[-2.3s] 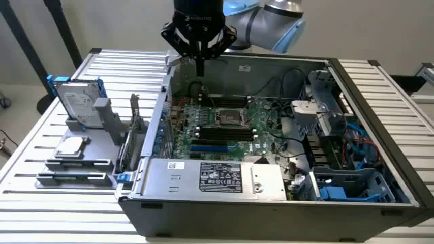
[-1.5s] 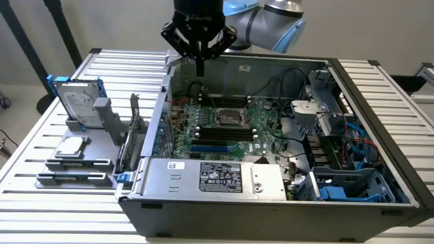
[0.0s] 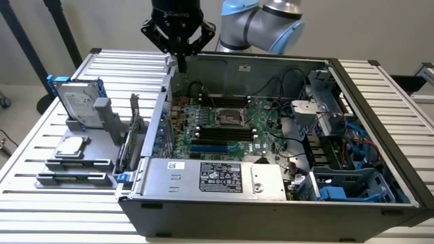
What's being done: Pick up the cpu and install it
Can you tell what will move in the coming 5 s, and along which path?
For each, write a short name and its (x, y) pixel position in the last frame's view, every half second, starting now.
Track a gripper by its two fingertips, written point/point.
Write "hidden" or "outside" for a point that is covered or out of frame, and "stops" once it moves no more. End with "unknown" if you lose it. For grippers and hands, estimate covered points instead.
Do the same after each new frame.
gripper: (184, 70)/(183, 70) (172, 71)/(172, 71) (161, 72)/(161, 72) (150, 73)/(150, 73) (139, 75)/(139, 75) (129, 76)/(128, 76) (118, 78)/(118, 78) (107, 79)/(107, 79) (96, 80)/(96, 80) (85, 81)/(85, 81) (74, 82)/(74, 81)

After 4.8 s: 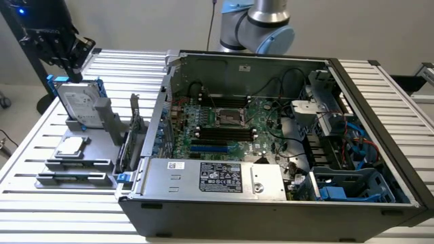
gripper: (79, 81)/(79, 81) (68, 82)/(68, 82) (58, 84)/(57, 84) (51, 87)/(51, 87) (48, 92)/(47, 92) (49, 95)/(49, 95) (51, 97)/(51, 97) stops

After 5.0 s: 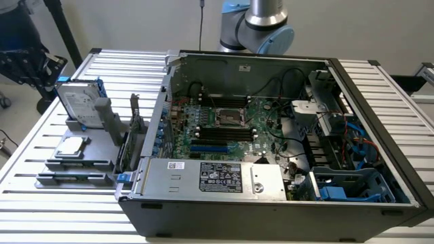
gripper: (51, 98)/(51, 98) (55, 99)/(47, 98) (61, 98)/(41, 98) (64, 100)/(40, 99) (66, 104)/(41, 103) (67, 107)/(43, 106) (68, 110)/(44, 109) (68, 114)/(45, 113) (69, 118)/(45, 117) (70, 121)/(47, 120) (71, 124)/(48, 124)

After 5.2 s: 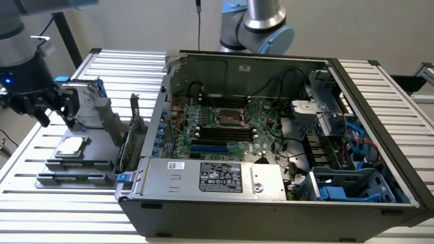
gripper: (71, 126)/(49, 125) (73, 129)/(50, 128) (74, 132)/(52, 132) (75, 135)/(53, 135) (78, 138)/(54, 137) (81, 140)/(53, 139) (82, 142)/(55, 142) (84, 144)/(57, 144) stops

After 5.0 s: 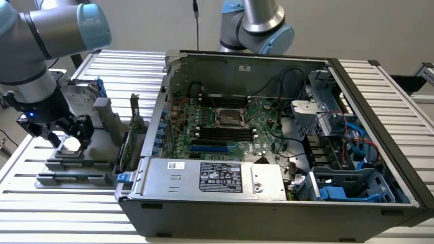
silver square CPU: (71, 146) (71, 146) (71, 146) (71, 146) (71, 146) (69, 143) (67, 140) (65, 136) (63, 133) (59, 125) (57, 119)
gripper: (86, 146)/(60, 146) (86, 147)/(60, 146) (85, 147)/(62, 146) (84, 147)/(63, 147) (83, 147)/(64, 147) (83, 147)/(64, 147) (82, 146)/(63, 145) (79, 141)/(59, 140) (75, 135)/(55, 134) (71, 128)/(50, 128) (69, 122)/(47, 121)

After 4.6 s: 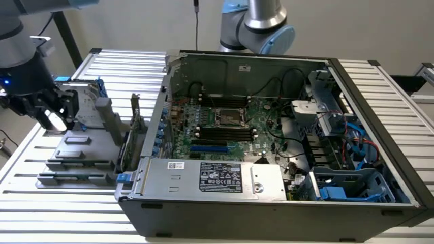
silver square CPU: (58, 124) (56, 118) (59, 111) (64, 103) (71, 95) (78, 88) (85, 80) (97, 78) (109, 77) (122, 77) (135, 77)
gripper: (71, 127)/(50, 126) (69, 120)/(47, 120) (72, 113)/(49, 112) (78, 105)/(55, 104) (85, 97)/(61, 96) (92, 88)/(67, 87) (101, 82)/(76, 81) (113, 80)/(87, 78) (125, 79)/(99, 77) (137, 79)/(112, 77) (150, 79)/(125, 78)

